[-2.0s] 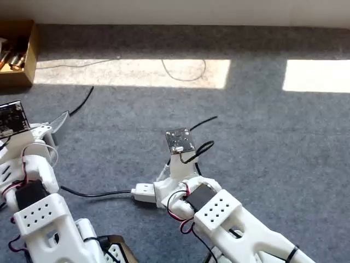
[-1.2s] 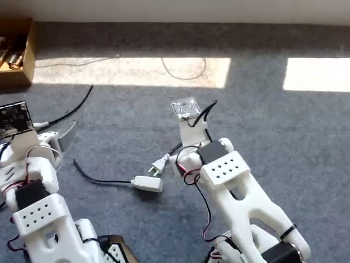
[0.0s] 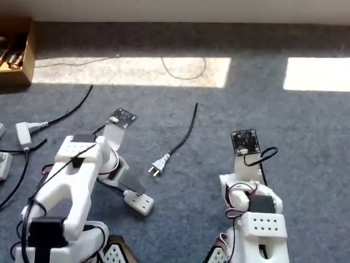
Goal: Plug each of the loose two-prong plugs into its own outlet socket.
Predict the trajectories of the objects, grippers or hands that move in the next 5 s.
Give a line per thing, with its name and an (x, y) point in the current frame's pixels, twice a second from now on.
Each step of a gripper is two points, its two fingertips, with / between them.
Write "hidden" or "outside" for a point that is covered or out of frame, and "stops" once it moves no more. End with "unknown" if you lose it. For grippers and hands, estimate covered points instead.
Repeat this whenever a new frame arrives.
white outlet socket with black cord: (138, 202) (138, 202) (138, 202) (134, 191) (128, 173) (130, 160) (133, 157) stops
left gripper: (111, 181)/(144, 192) (117, 182)/(129, 211) (123, 185)/(118, 222) (123, 178)/(119, 201) (118, 166)/(116, 181) (119, 157)/(118, 169) (110, 151)/(119, 165) (92, 157)/(114, 167) (81, 171)/(109, 174) stops
right gripper: (242, 173)/(234, 174) (239, 174)/(231, 175) (237, 174)/(229, 175) (237, 174)/(229, 175) (237, 174)/(229, 175) (236, 176)/(228, 177) (229, 174)/(222, 178) (207, 168)/(201, 178) (176, 157)/(173, 175) (163, 153)/(164, 170) (159, 159)/(160, 173)

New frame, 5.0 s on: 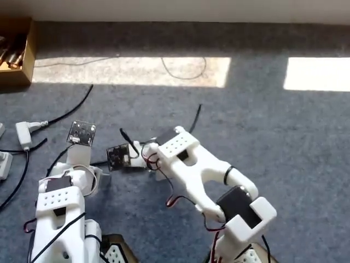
white two-prong plug with black cord: (159, 165) (157, 172) (158, 173) (162, 169) (161, 173) (155, 177) (157, 169) (154, 156) (143, 144) (131, 143) (134, 142)
left gripper: (82, 173)/(110, 175) (82, 173)/(110, 175) (81, 171)/(109, 173) (80, 158)/(111, 159) (90, 146)/(131, 150) (108, 156)/(146, 166) (110, 154)/(151, 162) (91, 150)/(133, 152) (43, 141)/(84, 142) outside outside
right gripper: (159, 159)/(160, 173) (158, 166)/(160, 177) (161, 167)/(160, 178) (167, 164)/(160, 174) (166, 169)/(158, 178) (160, 173)/(153, 183) (162, 165)/(156, 174) (158, 152)/(153, 162) (145, 141)/(143, 152) (132, 138)/(134, 149) (135, 137)/(137, 148)

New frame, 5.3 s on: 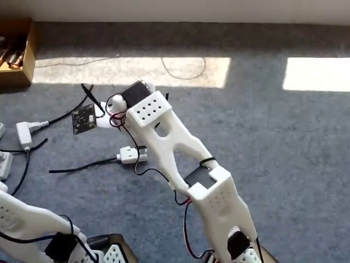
white outlet socket with black cord: (133, 154) (133, 154) (133, 154) (133, 154) (133, 154) (132, 155) (129, 159) stops
white two-prong plug with black cord: (135, 141) (137, 140) (133, 142) (137, 140) (139, 141) (140, 143) (140, 149) (125, 122) (138, 112) hidden hidden
left gripper: outside outside outside outside outside outside outside outside (34, 134)/(81, 140) (86, 152)/(125, 159) (106, 163)/(144, 174)
right gripper: (136, 136)/(138, 147) (138, 135)/(140, 146) (134, 136)/(136, 147) (137, 134)/(139, 145) (139, 133)/(141, 144) (140, 135)/(142, 146) (140, 140)/(143, 151) (130, 117)/(127, 129) (145, 109)/(140, 120) (156, 157)/(150, 167) (155, 176)/(150, 187)

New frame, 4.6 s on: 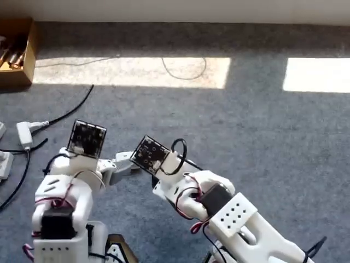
left gripper: (98, 156)/(136, 164) (106, 163)/(144, 173) (103, 162)/(143, 165) (91, 156)/(127, 152) (91, 156)/(127, 152) (91, 156)/(128, 153) (91, 156)/(127, 152) (88, 156)/(124, 152) stops
right gripper: (158, 169)/(152, 179) (156, 174)/(150, 186) (160, 173)/(153, 186) (166, 198)/(159, 214) (168, 202)/(162, 217) (166, 201)/(161, 216) (165, 201)/(160, 215) (166, 202)/(162, 216) (166, 200)/(162, 215) (165, 200)/(161, 214) (163, 199)/(158, 211)

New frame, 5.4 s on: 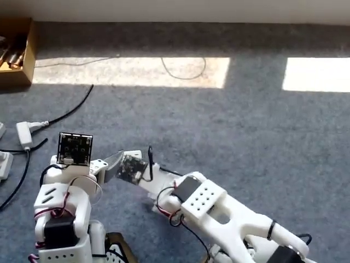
white two-prong plug with black cord: (161, 203) (153, 171) (150, 174) (152, 171) (154, 165) (127, 144) (127, 146) (125, 149) (124, 151) (123, 153) (121, 154)
left gripper: (87, 156)/(124, 150) (89, 149)/(136, 152) (96, 151)/(142, 158) (83, 148)/(127, 149) (57, 140)/(102, 135) (8, 134)/(52, 135) outside outside outside outside outside
right gripper: (162, 198)/(156, 209) (159, 168)/(153, 178) (156, 170)/(150, 181) (157, 167)/(151, 177) (157, 160)/(152, 171) (128, 140)/(128, 151) (127, 141)/(130, 153) (125, 143)/(127, 155) (122, 145)/(125, 156) (121, 147)/(123, 158) (119, 148)/(121, 160)

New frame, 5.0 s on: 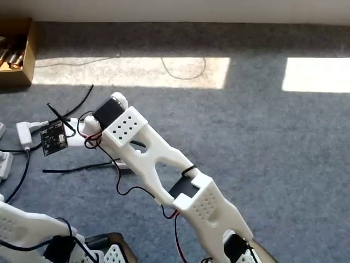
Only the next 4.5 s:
right gripper: (119, 148)/(121, 160) (119, 149)/(121, 161) (121, 147)/(123, 159) (122, 146)/(125, 157) (121, 146)/(125, 158) (121, 147)/(124, 159) (121, 147)/(123, 159) (122, 145)/(124, 157) (123, 143)/(126, 155) (124, 143)/(127, 154)

